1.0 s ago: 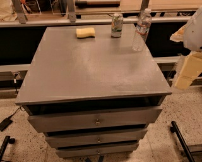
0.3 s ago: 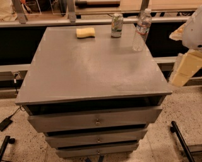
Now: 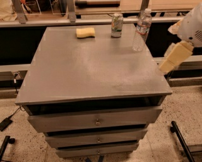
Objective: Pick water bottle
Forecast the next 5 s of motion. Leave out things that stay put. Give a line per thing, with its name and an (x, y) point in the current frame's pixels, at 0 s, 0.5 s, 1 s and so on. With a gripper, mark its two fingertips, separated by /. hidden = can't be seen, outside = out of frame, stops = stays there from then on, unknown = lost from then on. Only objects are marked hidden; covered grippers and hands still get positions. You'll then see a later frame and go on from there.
robot gripper with yellow fingers: (159, 72)/(169, 30) (152, 54)/(170, 19) (150, 48)/(170, 15) (137, 44)/(157, 18) (124, 38)/(144, 21) (121, 34)/(139, 20) (121, 33)/(139, 19) (124, 28)/(142, 15) (128, 24)/(144, 13) (128, 24)/(143, 14) (128, 25)/(142, 16)

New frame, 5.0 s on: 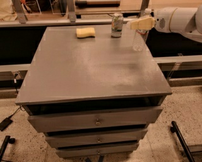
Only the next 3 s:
clear plastic water bottle: (142, 31) (142, 31) (142, 31) (141, 31) (138, 30) (133, 23) (128, 16)
robot gripper with yellow fingers: (128, 25)/(142, 16) (131, 27)/(144, 18) (130, 34)/(143, 23) (129, 38)/(140, 28) (129, 36)/(135, 30) (126, 27)/(131, 22) (122, 19)/(127, 15)

